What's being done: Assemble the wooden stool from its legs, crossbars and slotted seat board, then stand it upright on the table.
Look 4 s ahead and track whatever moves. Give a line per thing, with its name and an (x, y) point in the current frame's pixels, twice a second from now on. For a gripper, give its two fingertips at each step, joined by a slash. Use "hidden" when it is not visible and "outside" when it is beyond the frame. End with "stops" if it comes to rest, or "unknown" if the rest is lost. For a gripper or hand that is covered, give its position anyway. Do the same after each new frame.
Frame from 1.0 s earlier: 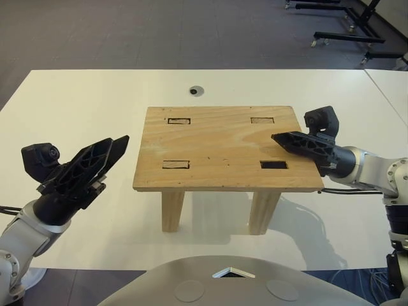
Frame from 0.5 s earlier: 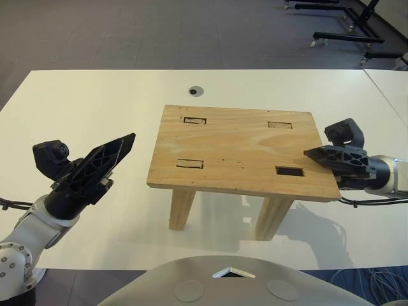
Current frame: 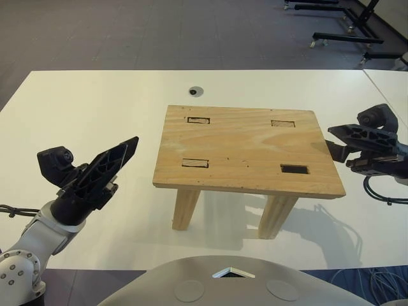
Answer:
wooden stool: (244, 161) (244, 161) (242, 158) (242, 149) (225, 130) (209, 110) (201, 103) stops
left gripper: (138, 136)/(135, 142) (146, 162)/(141, 148) (165, 223)/(159, 186) (178, 219)/(184, 187) (171, 151)/(158, 131) (161, 122)/(146, 100) (138, 95)/(117, 81) (82, 4)/(34, 2) (131, 13)/(71, 9)
right gripper: (328, 129)/(314, 141) (310, 108)/(302, 112) (307, 217)/(311, 188) (280, 235)/(265, 206) (230, 204)/(222, 179) (207, 194)/(198, 170) (223, 175)/(212, 150) (280, 47)/(289, 32) (279, 9)/(316, 4)

